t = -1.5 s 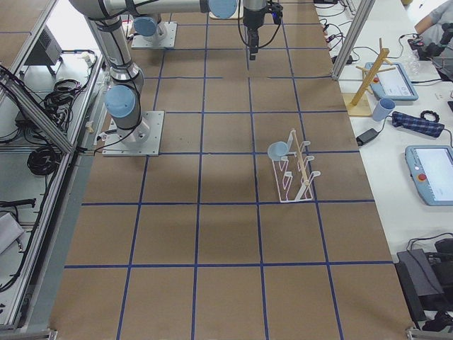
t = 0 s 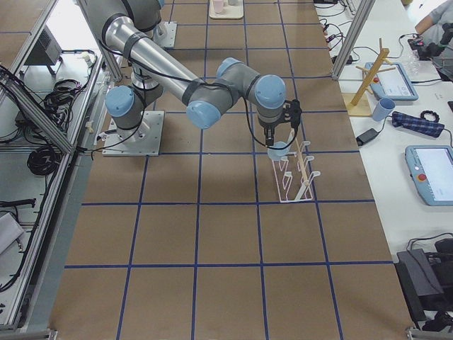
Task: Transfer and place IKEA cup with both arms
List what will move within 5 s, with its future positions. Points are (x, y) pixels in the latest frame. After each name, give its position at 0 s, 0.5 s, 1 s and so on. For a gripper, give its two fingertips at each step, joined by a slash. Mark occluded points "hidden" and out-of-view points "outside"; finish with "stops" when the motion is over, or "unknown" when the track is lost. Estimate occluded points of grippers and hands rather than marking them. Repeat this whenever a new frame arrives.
light blue cup: (278, 150) (278, 150) (278, 150) (278, 150) (278, 150) (278, 150) (278, 150) (278, 150) (278, 150) (278, 144) (278, 136)
robot's right gripper: (271, 120)/(271, 143) (278, 131)/(277, 153) (278, 136)/(275, 157) (279, 139)/(276, 160) (278, 139)/(275, 160) (279, 142)/(276, 159) (281, 141)/(279, 160) (281, 142)/(279, 160) (282, 143)/(280, 158) (284, 139)/(282, 155) (283, 131)/(282, 147)

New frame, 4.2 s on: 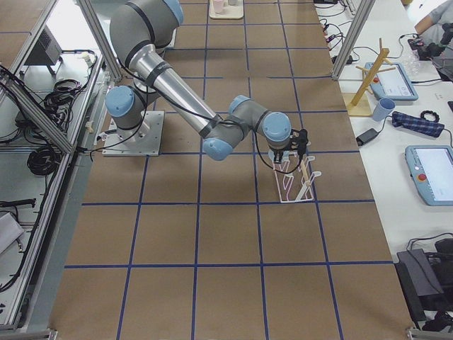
light blue cup: (278, 150) (278, 142) (278, 133) (275, 109) (269, 70) (265, 42) hidden hidden hidden hidden hidden
robot's right gripper: (282, 143)/(281, 158) (284, 137)/(283, 153) (282, 129)/(281, 144) (278, 103)/(278, 119) (270, 49)/(272, 65) (263, 19)/(265, 36) outside/(254, 15) outside/(244, 8) outside/(247, 3) outside/(252, 1) outside/(255, 4)

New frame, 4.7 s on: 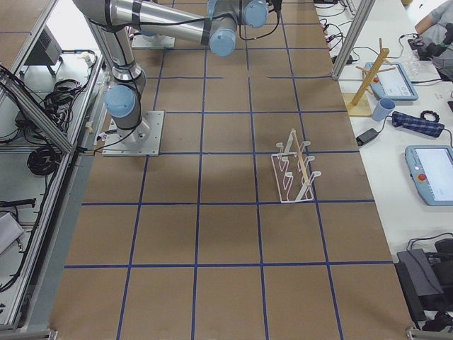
robot's left gripper: outside outside outside outside outside outside outside (259, 1)/(259, 0) (256, 2)/(256, 2) outside outside
robot's right gripper: outside/(254, 2) outside/(255, 4) outside/(251, 4) outside/(246, 2) outside/(246, 7) outside/(252, 14) (259, 9)/(259, 31) (257, 44)/(257, 60) (259, 51)/(259, 63) stops

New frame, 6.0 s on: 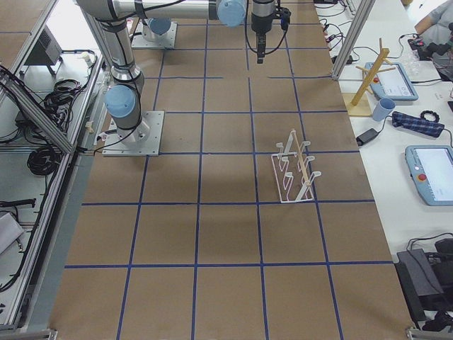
robot's left gripper: outside (237, 2)/(237, 2) (237, 4)/(237, 5) (236, 6)/(236, 6) (235, 6)/(235, 6) (234, 6)/(234, 7) outside/(232, 5) outside outside outside outside

